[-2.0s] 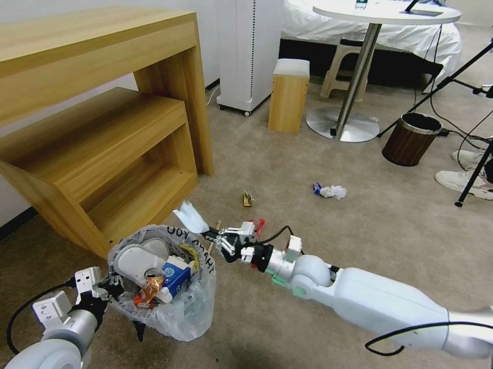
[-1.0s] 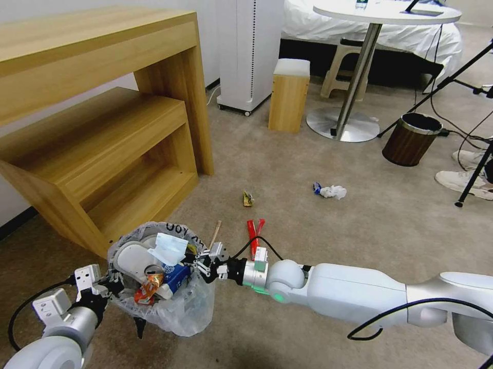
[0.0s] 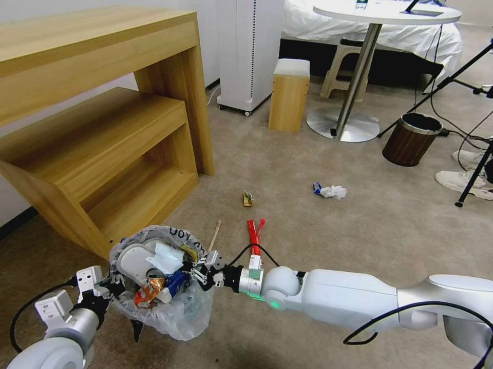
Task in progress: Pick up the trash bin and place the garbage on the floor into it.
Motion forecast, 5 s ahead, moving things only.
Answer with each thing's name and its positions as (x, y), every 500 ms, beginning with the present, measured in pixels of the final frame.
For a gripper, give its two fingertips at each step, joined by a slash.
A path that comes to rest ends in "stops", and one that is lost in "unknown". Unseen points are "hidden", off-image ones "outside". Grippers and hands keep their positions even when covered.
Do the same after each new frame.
light blue face mask: (166, 258) (167, 260) (169, 262) (171, 264) (171, 266) stops
robot's right gripper: (174, 267)/(174, 267) (177, 267)/(175, 271) (184, 252)/(174, 272) (193, 242)/(177, 273) (225, 182)/(201, 198) (342, 161)/(312, 158) (406, 181)/(368, 175) (390, 201)/(354, 196) (387, 204)/(352, 198) (390, 206)/(355, 199) (387, 209)/(353, 201)

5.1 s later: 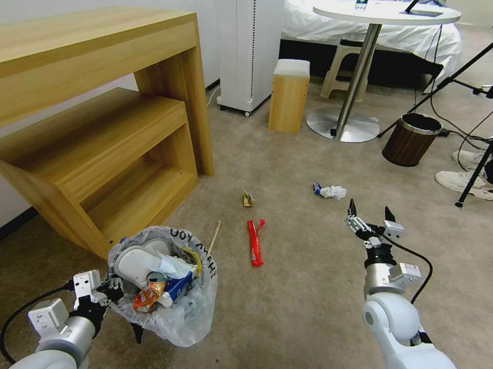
long red wrapper: (255, 243) (256, 243) (261, 244) (266, 246) (271, 248) (273, 264) (274, 277) (275, 281) stops
wooden stick: (211, 243) (212, 244) (217, 245) (222, 246) (226, 248) (226, 263) (225, 275) stops
robot's right gripper: (387, 208)/(352, 201) (384, 208)/(350, 200) (384, 207)/(350, 200) (383, 207)/(349, 201) (383, 209)/(348, 203) (382, 210)/(347, 204) (381, 210)/(346, 204) (353, 220)/(326, 216) (345, 231)/(319, 230) (328, 235)/(310, 244) (331, 256)/(311, 262)

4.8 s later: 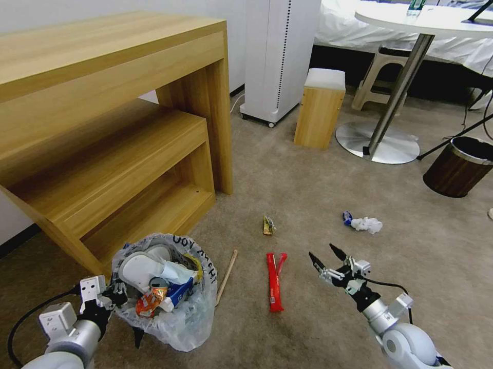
long red wrapper: (275, 281) (275, 281) (275, 281) (275, 282) (275, 282) (275, 282) (275, 282) (276, 282) (275, 276) (266, 245) (232, 218)
robot's right gripper: (330, 248)/(310, 257) (329, 271)/(308, 272) (313, 271)/(290, 269) (282, 276)/(261, 274) (279, 284)/(256, 282) (288, 284)/(265, 282) (282, 287)/(260, 286) (278, 287)/(268, 287) (274, 288)/(272, 288) (268, 248)/(267, 248) (226, 225)/(225, 226)

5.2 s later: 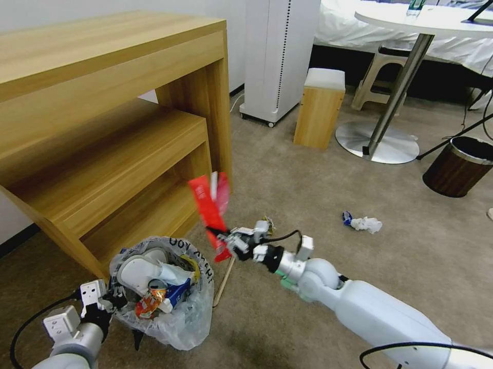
trash bin with plastic liner: (163, 293) (171, 301) (173, 303) (172, 303) (170, 302) (164, 304) (154, 308) (144, 312) (139, 313) stops
light blue face mask: (173, 274) (177, 277) (177, 279) (176, 280) (177, 280) (172, 282) (162, 286) (153, 291) (148, 292) (147, 294) (149, 297)
long red wrapper: (213, 213) (184, 245) (167, 269) (166, 275) (165, 275) (159, 278) (150, 281) (141, 285) (135, 286) (134, 288) (137, 291)
robot's left gripper: (125, 279)/(125, 279) (131, 282)/(131, 282) (132, 283)/(133, 283) (131, 284)/(131, 284) (131, 284)/(131, 284) (128, 287)/(128, 287) (119, 289)/(120, 289) (99, 299)/(100, 299) (87, 303)/(87, 303) (94, 302)/(95, 302) (96, 304)/(97, 303)
robot's right gripper: (206, 231)/(205, 232) (182, 257)/(181, 258) (168, 286)/(167, 287) (172, 280)/(167, 288) (179, 268)/(163, 293) (185, 258)/(166, 288) (198, 229)/(178, 253) (211, 215)/(191, 234) (218, 213)/(198, 230) (226, 213)/(206, 228) (238, 224)/(216, 231)

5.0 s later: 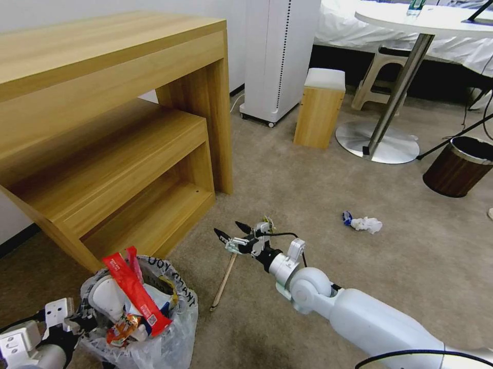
trash bin with plastic liner: (140, 315) (143, 314) (145, 314) (146, 314) (149, 312) (150, 310) (151, 308) (153, 307) stops
light blue face mask: (149, 297) (153, 295) (156, 295) (157, 294) (159, 293) (160, 291) (161, 289) (163, 287) stops
long red wrapper: (137, 291) (139, 288) (141, 289) (143, 288) (145, 287) (146, 285) (147, 283) (149, 282) stops
wooden stick: (224, 279) (224, 279) (224, 279) (224, 279) (224, 279) (224, 279) (224, 279) (225, 279) (228, 279) (231, 278) (238, 278)
robot's left gripper: (96, 304)/(97, 303) (100, 302)/(100, 302) (101, 302)/(101, 302) (103, 301)/(103, 301) (106, 300)/(106, 300) (107, 297)/(107, 297) (109, 295)/(109, 295) (110, 293)/(110, 293) (111, 292)/(111, 292) stops
robot's right gripper: (238, 224)/(216, 231) (251, 250)/(227, 248) (248, 261)/(223, 256) (251, 272)/(226, 267) (253, 275)/(228, 272) (249, 274)/(226, 273) (244, 274)/(221, 274) (240, 272)/(223, 273) (240, 274)/(229, 275) (238, 273)/(233, 273) (240, 272)/(240, 272)

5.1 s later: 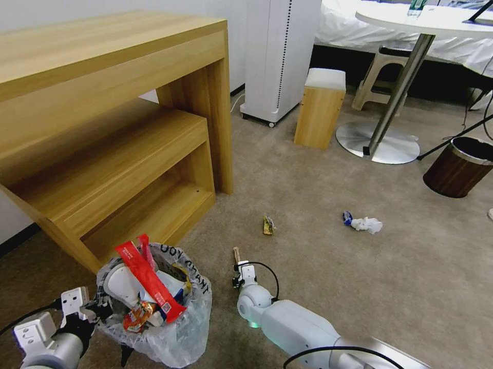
wooden stick: (240, 278) (238, 256) (232, 203) (186, 200) (161, 224) (158, 235) (161, 244) (162, 249) (161, 250) (162, 253) (167, 256)
robot's right gripper: (242, 272)/(241, 272) (239, 246)/(239, 246) (227, 196)/(227, 196) (183, 197)/(183, 197) (160, 223)/(160, 223) (149, 239)/(148, 240) (159, 246)/(159, 246) (177, 246)/(168, 257) (182, 222)/(158, 250) (234, 175)/(204, 191) (342, 176)/(309, 180)

